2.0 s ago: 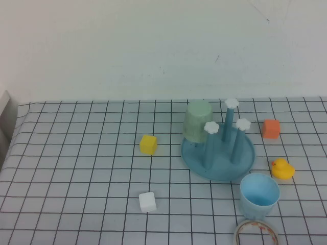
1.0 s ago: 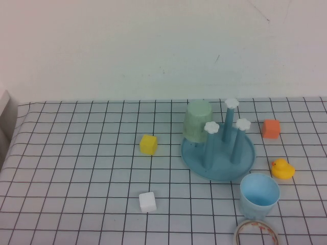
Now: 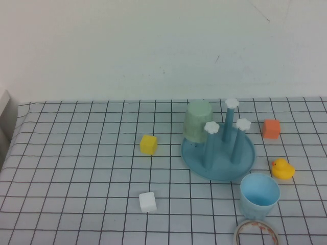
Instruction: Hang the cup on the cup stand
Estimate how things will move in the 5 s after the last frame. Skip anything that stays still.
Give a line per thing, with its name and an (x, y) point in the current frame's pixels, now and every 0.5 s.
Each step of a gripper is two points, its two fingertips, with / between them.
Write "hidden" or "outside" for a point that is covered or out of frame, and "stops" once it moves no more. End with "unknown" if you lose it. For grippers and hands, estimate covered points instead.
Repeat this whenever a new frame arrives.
light blue cup: (260, 196) (260, 196) (260, 196) (260, 196) (260, 196) (260, 196) (260, 196) (261, 196) (258, 178) (256, 109) (229, 42)
robot's left gripper: outside outside outside outside outside (1, 208)/(1, 208) (28, 204)/(28, 204) (35, 203)/(35, 203) (45, 173)/(46, 173) (81, 134)/(84, 134) (82, 145)/(84, 116)
robot's right gripper: outside outside outside outside outside (317, 172)/(324, 170) (258, 177)/(274, 163) (261, 190)/(271, 180) (264, 182)/(264, 182) (265, 86)/(266, 85) (262, 1)/outside

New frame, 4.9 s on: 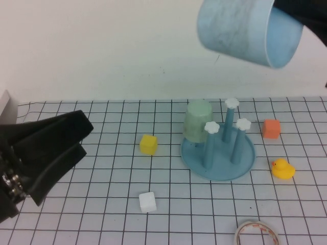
light blue cup: (249, 30) (146, 90) (109, 141) (97, 154) (84, 167) (97, 146) (99, 106) (65, 110) (49, 122) (44, 127) (40, 129)
robot's left gripper: (80, 143)/(85, 117) (97, 160)/(96, 130) (82, 150)/(81, 115) (70, 142)/(67, 103) (68, 139)/(63, 99) (53, 131)/(40, 85) (55, 130)/(40, 83) (48, 127)/(35, 82) (30, 122)/(22, 79) (31, 122)/(26, 81) (29, 117)/(28, 85)
robot's right gripper: outside (161, 52)/(162, 50) (106, 117)/(107, 114) (89, 133)/(89, 129) (62, 171)/(61, 169) (91, 120)/(90, 119) (130, 81)/(130, 79) (90, 84)/(90, 83) (73, 107)/(74, 106) (60, 107)/(61, 106) (59, 108)/(60, 105)

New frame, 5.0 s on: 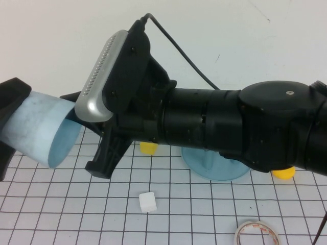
light blue cup: (40, 129) (32, 120) (22, 86) (62, 45) (183, 27) (232, 41) (241, 62) (240, 81) (236, 97) (233, 111) (231, 113)
robot's left gripper: (29, 117)/(28, 85) (20, 110)/(32, 87) outside/(9, 34) (40, 5)/outside outside (230, 19)/(260, 29) (240, 44)/(265, 54) (239, 68)/(261, 78) (234, 84)/(255, 94) (228, 64)/(255, 72) outside
robot's right gripper: (59, 108)/(60, 105) (48, 143)/(66, 107) (126, 141)/(146, 102) (233, 217)/(234, 216) (286, 237)/(286, 237) outside outside stops

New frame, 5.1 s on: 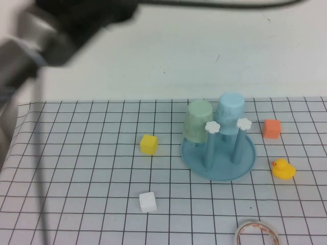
robot's left gripper: outside outside outside (32, 53)/(32, 53) (31, 179)/(31, 179) (10, 200)/(10, 200) outside outside outside outside outside

